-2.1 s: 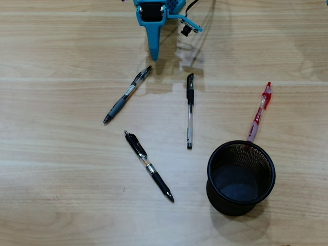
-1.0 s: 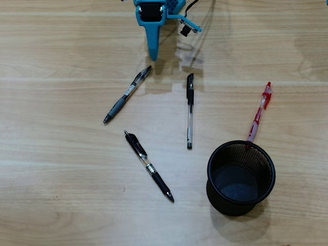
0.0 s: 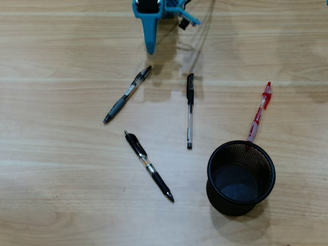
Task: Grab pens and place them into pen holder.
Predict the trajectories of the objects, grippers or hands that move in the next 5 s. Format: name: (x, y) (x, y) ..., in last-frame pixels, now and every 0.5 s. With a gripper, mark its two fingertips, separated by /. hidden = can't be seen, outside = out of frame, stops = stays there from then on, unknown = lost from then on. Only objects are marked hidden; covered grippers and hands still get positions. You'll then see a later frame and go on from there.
gray-grip retractable pen: (128, 95) (128, 95) (128, 95) (128, 95) (128, 95) (128, 95) (128, 95) (129, 95) (135, 97) (131, 96) (131, 67)
blue robot gripper: (151, 54)/(152, 52) (154, 50)/(156, 49) (148, 29)/(153, 29) (137, 56)/(150, 55) (128, 79)/(147, 78) (124, 85)/(142, 86) (121, 91)/(138, 93) (120, 97)/(135, 100) (128, 101)/(137, 103) (123, 104)/(131, 107) (123, 73)/(133, 75)

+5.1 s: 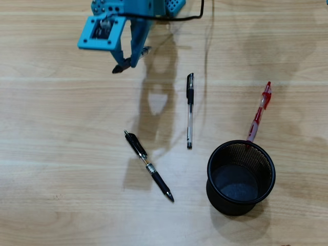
gray-grip retractable pen: (132, 60) (193, 65) (278, 90) (251, 122) (229, 148) (237, 167) (249, 183) (247, 186) (249, 183) (250, 180) (246, 183)
blue robot gripper: (123, 65)/(133, 67) (187, 68)/(201, 66) (274, 92)/(289, 86) (248, 125)/(262, 119) (226, 151)/(241, 147) (225, 169)/(243, 163) (215, 149)/(233, 144) (202, 108)/(208, 107) (189, 89)/(198, 87) (179, 94)/(198, 92) (177, 107)/(198, 104)

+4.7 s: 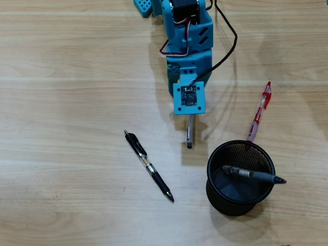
gray-grip retractable pen: (254, 175) (240, 189) (250, 180) stops
clear pen with black cap: (190, 111) (190, 111) (195, 112) (199, 110) (227, 101) (277, 99) (265, 141) (256, 172) (249, 183) (247, 188) (247, 188)
blue robot gripper: (175, 100)/(198, 97) (177, 112)/(198, 108) (190, 110)/(199, 109) (194, 107)/(204, 106) (220, 103)/(231, 100) (265, 107)/(277, 97) (258, 147)/(270, 139) (255, 169)/(266, 164) (259, 165)/(268, 163) (248, 134)/(254, 134) (187, 109)/(193, 110)

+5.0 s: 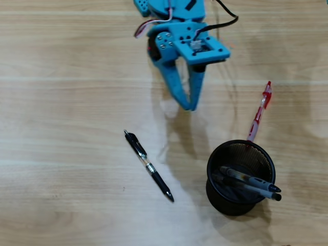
black retractable pen: (149, 166) (149, 166) (149, 166) (149, 166) (149, 166) (152, 165) (155, 160) (166, 146) (198, 120) (254, 107) (273, 109)
blue robot gripper: (187, 109)/(193, 110) (142, 130)/(147, 130) (142, 155)/(148, 153) (136, 163)/(156, 153) (137, 165)/(157, 154) (142, 162)/(158, 155) (148, 157)/(157, 153) (157, 142)/(167, 138) (181, 113)/(193, 109) (235, 111)/(249, 103) (255, 121)/(268, 110)

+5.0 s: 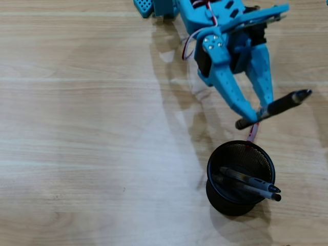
black retractable pen: (273, 109) (263, 152) (244, 183) (236, 191) stops
red pen: (258, 116) (258, 116) (258, 116) (258, 116) (258, 116) (258, 116) (258, 116) (258, 116) (258, 116) (259, 116) (270, 119)
blue robot gripper: (255, 121)/(268, 110) (252, 158)/(265, 149) (247, 175)/(265, 167) (243, 151)/(255, 148) (254, 111)/(260, 111) (272, 72)/(278, 71) (295, 70)/(300, 68) (272, 87)/(282, 85) (256, 101)/(279, 98) (254, 113)/(275, 109) (263, 114)/(275, 112)

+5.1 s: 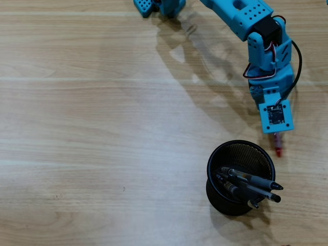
red pen: (273, 119) (273, 119) (267, 100) (260, 80) (282, 67) (284, 100) (267, 144) (249, 177) (244, 187) stops
blue robot gripper: (266, 114)/(275, 112) (266, 114)/(276, 112) (258, 96)/(268, 93) (249, 79)/(261, 75) (264, 75)/(277, 64) (266, 110)/(278, 98) (254, 153)/(266, 142) (237, 177)/(257, 167) (232, 172)/(255, 164) (228, 126)/(234, 126) (191, 87)/(196, 88)

